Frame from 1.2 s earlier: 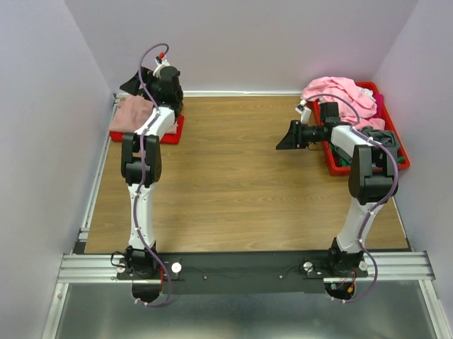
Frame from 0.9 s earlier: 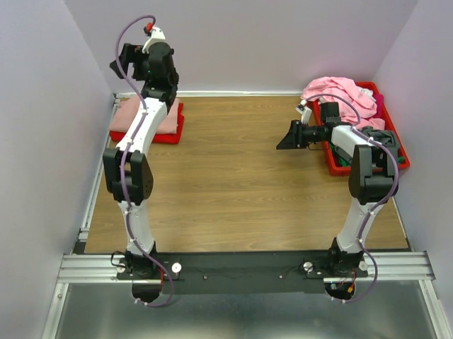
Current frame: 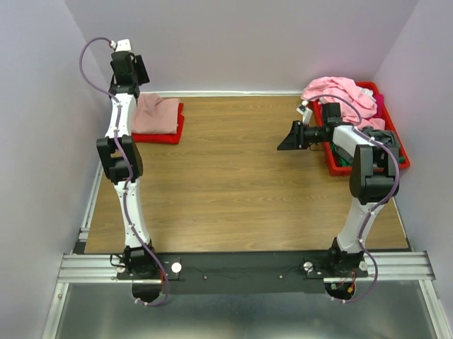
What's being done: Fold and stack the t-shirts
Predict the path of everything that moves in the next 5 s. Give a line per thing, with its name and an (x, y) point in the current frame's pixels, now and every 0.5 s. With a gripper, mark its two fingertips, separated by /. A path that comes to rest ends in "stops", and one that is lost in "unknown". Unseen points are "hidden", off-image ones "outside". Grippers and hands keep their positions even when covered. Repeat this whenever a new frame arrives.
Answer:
robot's left gripper: (126, 77)/(140, 74) (123, 95)/(137, 91) (123, 101)/(134, 97) (126, 102)/(135, 99) (126, 105)/(133, 102) (132, 107)/(132, 107) (120, 94)/(120, 94) (110, 100)/(117, 96) (113, 87)/(122, 83) (121, 102)/(127, 98) (125, 104)/(126, 103)
robot's right gripper: (277, 148)/(282, 148) (278, 148)/(282, 148) (281, 147)/(285, 148) (283, 146)/(287, 147) (284, 146)/(288, 147) (286, 146)/(289, 146) stops

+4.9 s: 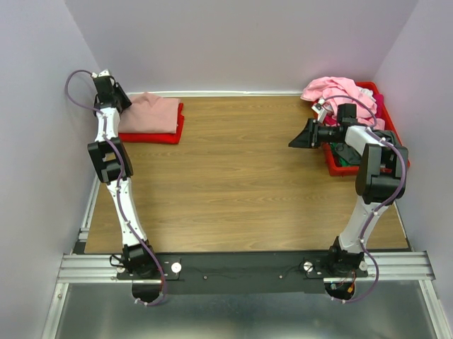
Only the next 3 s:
robot's left gripper: (123, 104)/(127, 102) (123, 104)/(123, 104) (115, 106)/(122, 101) (106, 67)/(112, 65) (161, 103)/(169, 102) (165, 116)/(173, 116) (156, 99)/(175, 100)
robot's right gripper: (289, 145)/(292, 146) (290, 144)/(293, 145) (291, 144)/(294, 145) (291, 144)/(294, 145) (291, 144)/(294, 145) (291, 144)/(294, 145) (299, 155)/(313, 150)

